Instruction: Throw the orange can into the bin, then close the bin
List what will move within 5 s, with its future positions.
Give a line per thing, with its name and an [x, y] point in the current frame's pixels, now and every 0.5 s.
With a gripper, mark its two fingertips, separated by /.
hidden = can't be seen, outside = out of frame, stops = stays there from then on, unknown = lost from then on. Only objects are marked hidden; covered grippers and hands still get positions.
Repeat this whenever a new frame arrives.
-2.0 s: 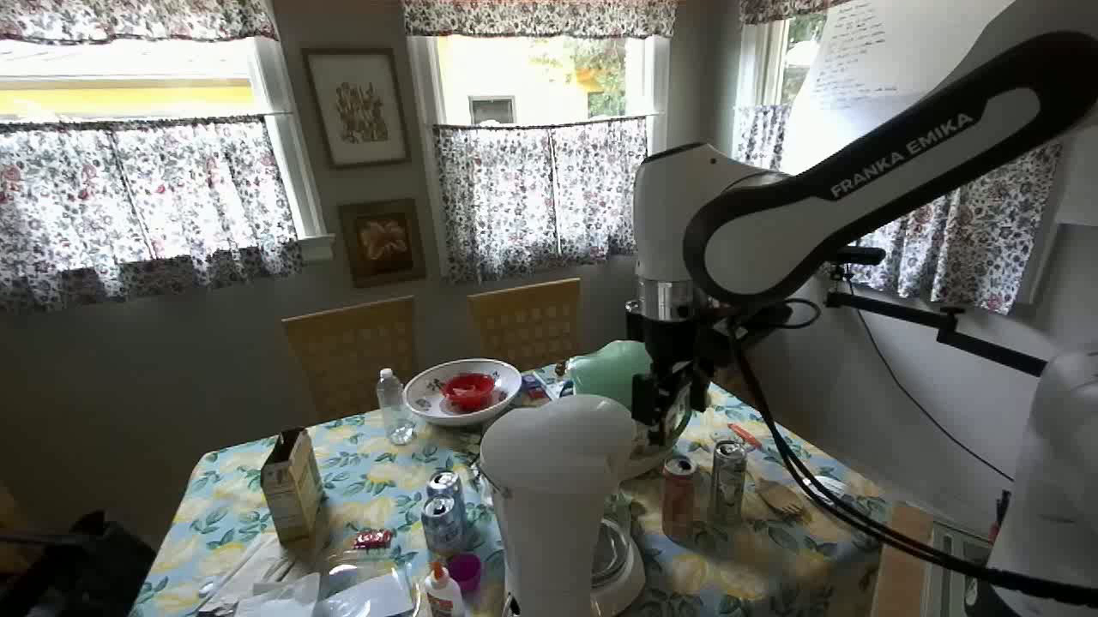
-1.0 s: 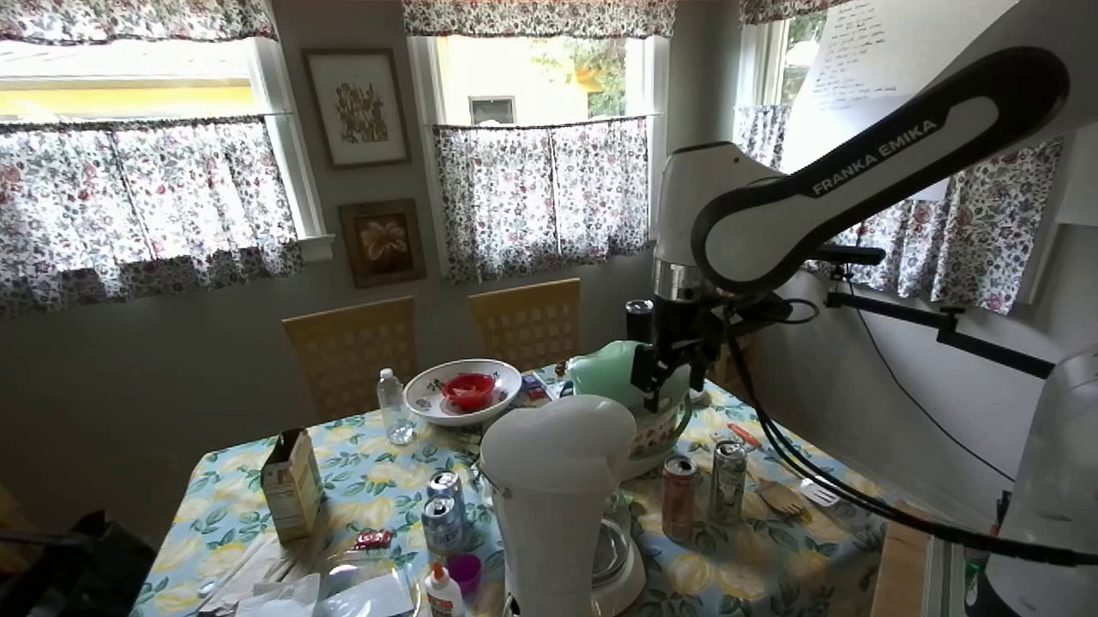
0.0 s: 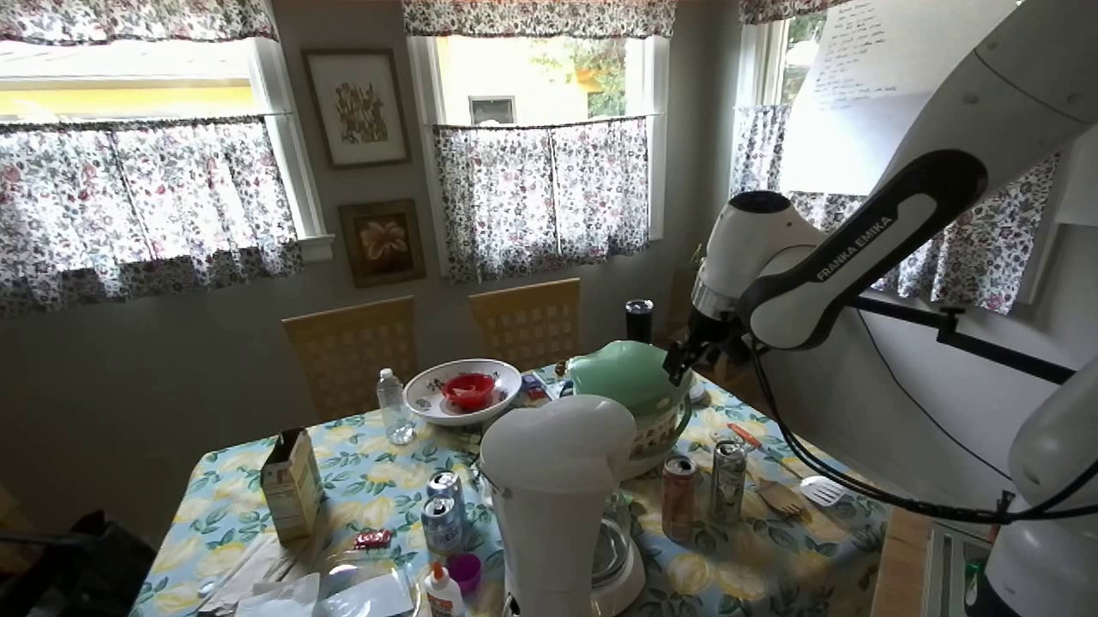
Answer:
gripper: [709, 362]/[675, 381] [713, 368]/[679, 387] [713, 382]/[680, 400] [699, 383]/[670, 405] [685, 384]/[660, 411] [675, 383]/[655, 414] [674, 389]/[655, 423] [669, 385]/[650, 418] [668, 386]/[648, 419] [664, 385]/[643, 418] [660, 378]/[639, 412]

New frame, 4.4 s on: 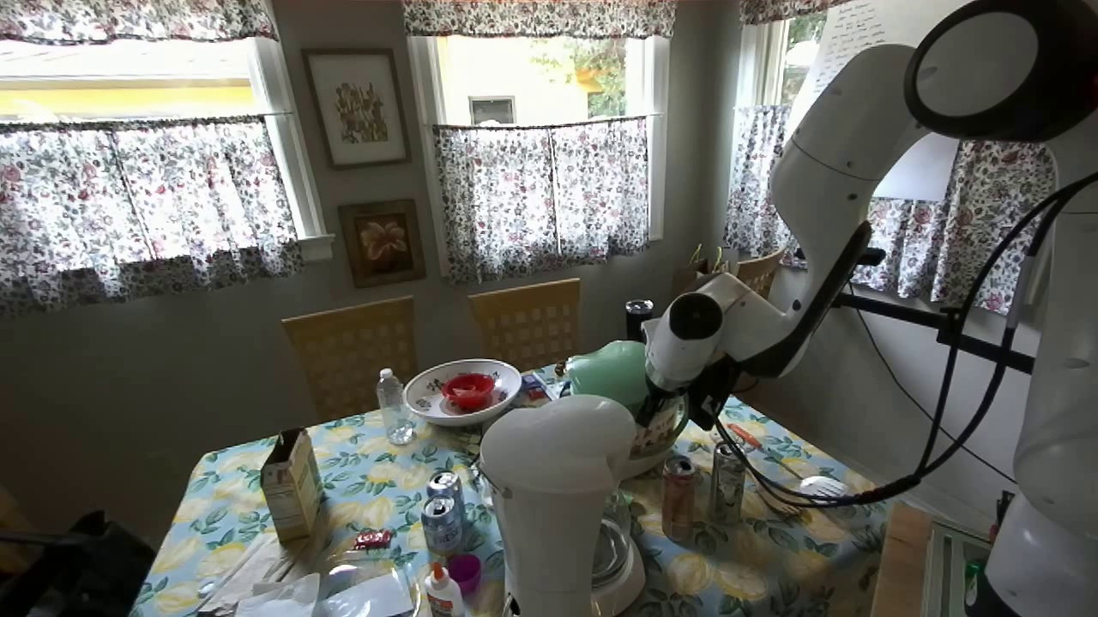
green bin lid: [624, 375] [620, 370] [616, 365] [614, 355] [614, 341] [612, 332] [609, 324] [605, 318] [600, 316] stops
gripper: [665, 385]/[644, 419] [661, 380]/[640, 414] [657, 364]/[635, 397] [653, 342]/[629, 374] [652, 320]/[626, 351] [650, 297]/[623, 326] [643, 279]/[615, 307] [636, 268]/[608, 295] [631, 264]/[603, 290] [627, 259]/[599, 284] [625, 259]/[596, 282]

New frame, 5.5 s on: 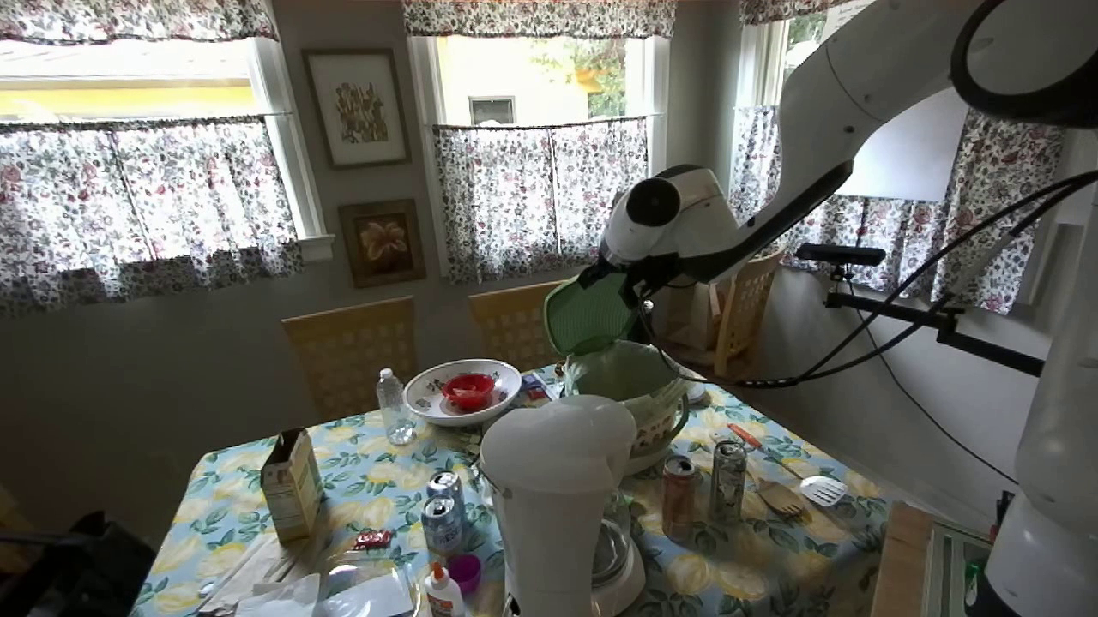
gripper: [621, 258]/[589, 281] [629, 265]/[594, 285] [654, 302]/[615, 318] [668, 351]/[629, 364] [692, 381]/[654, 394] [708, 404]/[673, 422] [705, 424]/[675, 445] [699, 437]/[675, 462] [692, 446]/[673, 473] [685, 460]/[671, 480] [680, 457]/[668, 475]

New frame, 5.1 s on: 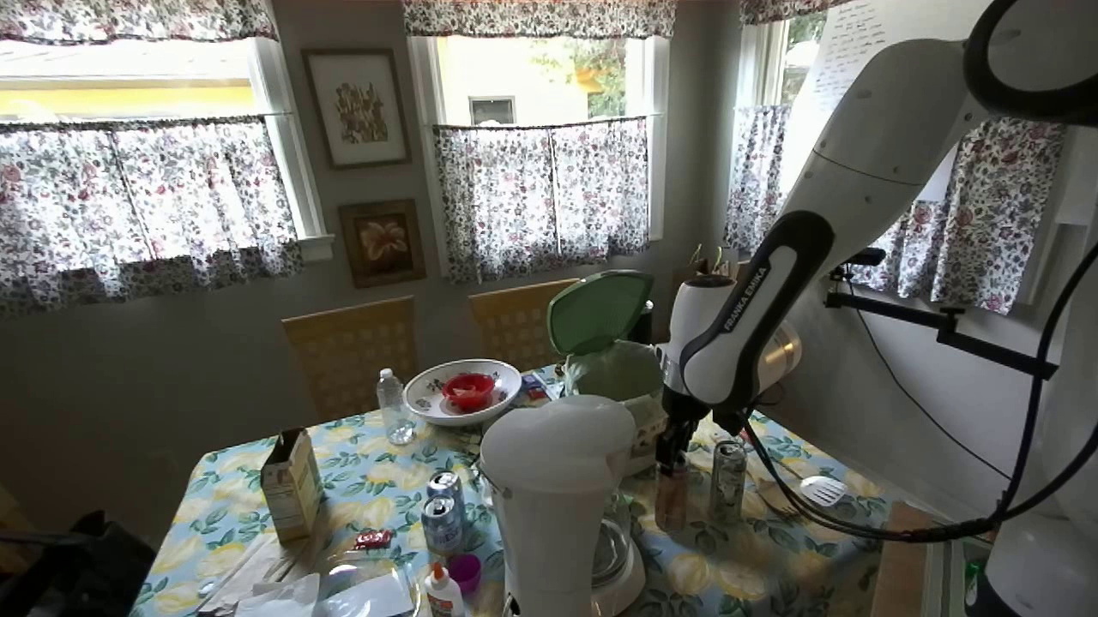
orange can: [671, 490] [656, 452] [649, 416] [645, 380] [644, 349] [642, 335] [638, 341] [634, 346] [632, 351] hidden hidden
gripper: [679, 455]/[667, 472] [669, 418]/[655, 434] [665, 383]/[649, 397] [659, 343]/[642, 355] [661, 314]/[642, 324] [666, 301]/[646, 309] [659, 309]/[639, 318] [653, 315]/[634, 324] [651, 319]/[631, 328] stops

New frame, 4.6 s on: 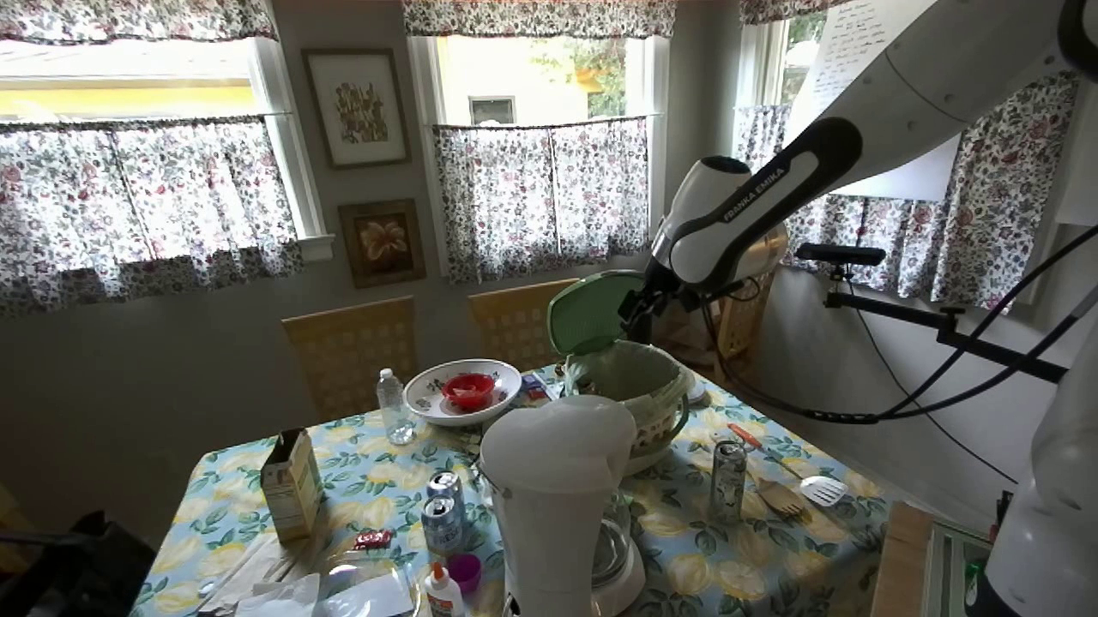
green bin lid: [600, 312] [600, 312] [600, 312] [600, 312] [600, 312] [600, 312] [600, 312] [600, 312] [601, 312] [606, 325] [624, 375]
gripper: [655, 314]/[626, 328] [652, 313]/[622, 326] [659, 285]/[625, 293] [678, 256]/[639, 255] [682, 252]/[641, 246] [672, 254]/[632, 250] [657, 252]/[621, 253] [645, 260]/[610, 263] [635, 268]/[602, 271] [635, 276]/[602, 280] [641, 292]/[608, 298]

